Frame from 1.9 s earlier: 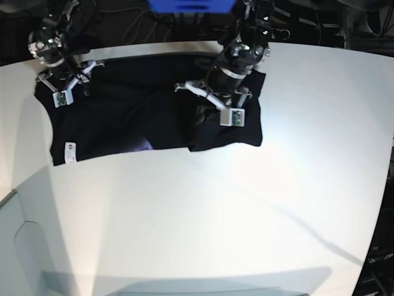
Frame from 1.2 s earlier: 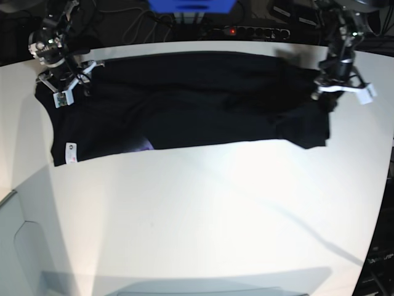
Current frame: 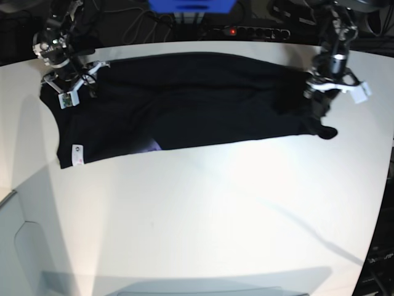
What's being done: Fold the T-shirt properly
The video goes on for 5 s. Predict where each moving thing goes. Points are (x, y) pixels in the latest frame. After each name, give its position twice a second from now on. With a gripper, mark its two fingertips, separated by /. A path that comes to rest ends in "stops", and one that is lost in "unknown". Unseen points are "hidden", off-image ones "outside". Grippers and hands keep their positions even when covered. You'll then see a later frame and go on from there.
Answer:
black T-shirt: (175, 104) (154, 105) (149, 107) (146, 108) (144, 109) (144, 109) (145, 109) stops
robot's left gripper: (320, 116)/(318, 117) (212, 116)/(209, 116) (168, 117)/(166, 116) (146, 117)/(144, 116) (138, 119)/(134, 117) (162, 128)/(145, 117) (199, 85)/(193, 80) (227, 89)/(204, 77) (236, 81)/(212, 70) (237, 72)/(212, 62) (225, 65)/(225, 65)
robot's right gripper: (99, 91)/(84, 94) (100, 91)/(85, 95) (100, 92)/(85, 96) (101, 93)/(86, 97) (101, 93)/(86, 97) (101, 94)/(86, 97) (101, 96)/(86, 100) (101, 96)/(86, 100) (103, 99)/(88, 103) stops

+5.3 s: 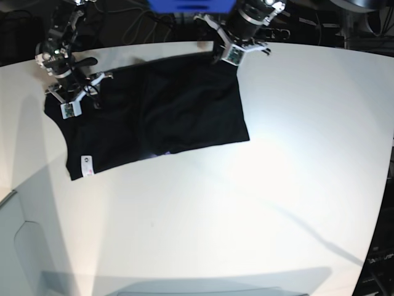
black T-shirt: (147, 111) (147, 111) (147, 111) (148, 111) (147, 110) (147, 110) (148, 110) (148, 110) (157, 112) stops
robot's left gripper: (212, 61)/(212, 61) (240, 72)/(220, 63) (231, 72)/(208, 62) (214, 63)/(213, 62) (200, 58)/(199, 57) (220, 62)/(197, 48) (241, 104)/(215, 98) (244, 98)/(219, 94) (257, 121)/(233, 116) (255, 130)/(230, 124) (257, 127)/(233, 122)
robot's right gripper: (103, 101)/(88, 105) (103, 102)/(88, 105) (103, 101)/(88, 105) (103, 102)/(88, 105) (103, 102)/(88, 105) (103, 104)/(88, 107) (103, 104)/(88, 107) (103, 104)/(88, 107) (101, 102)/(85, 106) (85, 120)/(68, 121) (86, 121)/(70, 121)

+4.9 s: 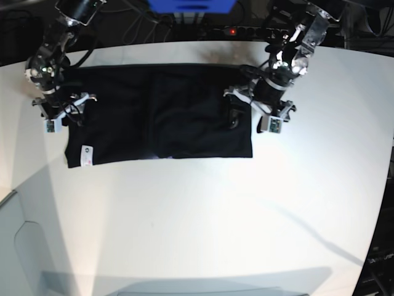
black T-shirt: (157, 113) (156, 115) (154, 117) (173, 119) (204, 121) (215, 122) (215, 122) (215, 122) (215, 122) (217, 121) (220, 117)
robot's left gripper: (256, 129)/(231, 123) (269, 130)/(244, 127) (294, 133)/(270, 136) (294, 136)/(273, 141) (278, 141)/(256, 144) (292, 143)/(270, 147) (342, 125)/(323, 135) (343, 125)/(324, 135) (344, 127)/(325, 137) (344, 127)/(325, 137) (354, 130)/(335, 141)
robot's right gripper: (86, 120)/(70, 121) (82, 122)/(79, 122) (81, 133)/(78, 134) (130, 142)/(127, 144) (231, 131)/(229, 134) (246, 126)/(245, 129) (255, 121)/(248, 133) (212, 149)/(196, 166) (207, 133)/(193, 148) (236, 116)/(235, 117) (262, 72)/(259, 82)

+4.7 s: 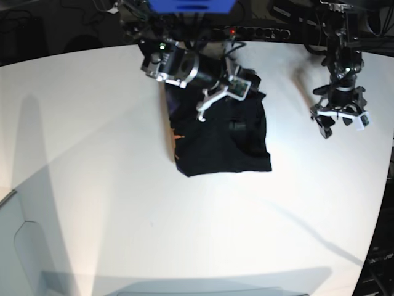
black T-shirt: (218, 121) (222, 115) (222, 115) (222, 115) (230, 118) (237, 120) (239, 121) (239, 121) (243, 116) (250, 110) (254, 109)
robot's left gripper: (344, 127)/(325, 137) (353, 138)/(333, 149) (307, 147)/(287, 156) (277, 154)/(257, 162) (273, 163)/(272, 163) (291, 151)/(280, 159) (288, 113)/(271, 126) (273, 93)/(256, 105) (267, 95)/(266, 95) (281, 86)/(280, 87) (281, 87)/(281, 87)
robot's right gripper: (254, 89)/(253, 91) (261, 71)/(257, 86) (214, 117)/(204, 130) (210, 112)/(201, 125) (210, 111)/(200, 124) (210, 107)/(201, 120) (206, 118)/(197, 130) (207, 118)/(198, 130) (207, 117)/(198, 130) (208, 117)/(199, 129) (220, 123)/(219, 126)

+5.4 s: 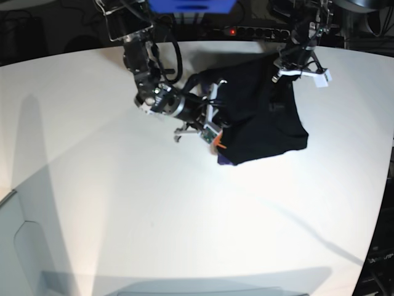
black T-shirt: (254, 110) (253, 110) (252, 109) (251, 109) (233, 123) (180, 125) (174, 128) stops
robot's left gripper: (281, 86)/(281, 87) (282, 86)/(281, 87) (308, 94)/(295, 105) (292, 107)/(279, 119) (262, 136)/(259, 138) (184, 155)/(183, 151) (170, 159)/(168, 151) (183, 248)/(163, 215) (344, 184)/(312, 176) (356, 134)/(327, 130) (351, 122)/(321, 117)
robot's right gripper: (228, 123)/(227, 123) (224, 121)/(223, 122) (221, 127)/(221, 128) (191, 151)/(190, 151) (109, 164)/(109, 165) (61, 153)/(60, 153) (63, 144)/(62, 144) (76, 143)/(75, 143) (152, 113)/(151, 113) (151, 100)/(150, 101) (193, 108)/(192, 109)

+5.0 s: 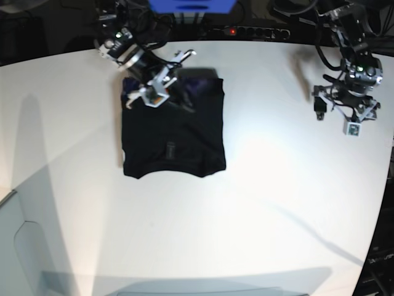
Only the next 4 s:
robot's left gripper: (351, 122)/(321, 117) (355, 85)/(327, 83) (349, 47)/(335, 47) (329, 25)/(323, 26) (327, 24)/(321, 24) (319, 13)/(316, 14) (273, 12)/(273, 12) (250, 6)/(250, 6) (254, 9)/(254, 9)
robot's right gripper: (193, 108)/(192, 109) (211, 92)/(210, 93) (193, 72)/(193, 73) (171, 60)/(170, 61) (149, 73)/(148, 74) (122, 59)/(122, 60) (114, 13)/(113, 13) (122, 8)/(121, 8) (115, 14)/(114, 15)

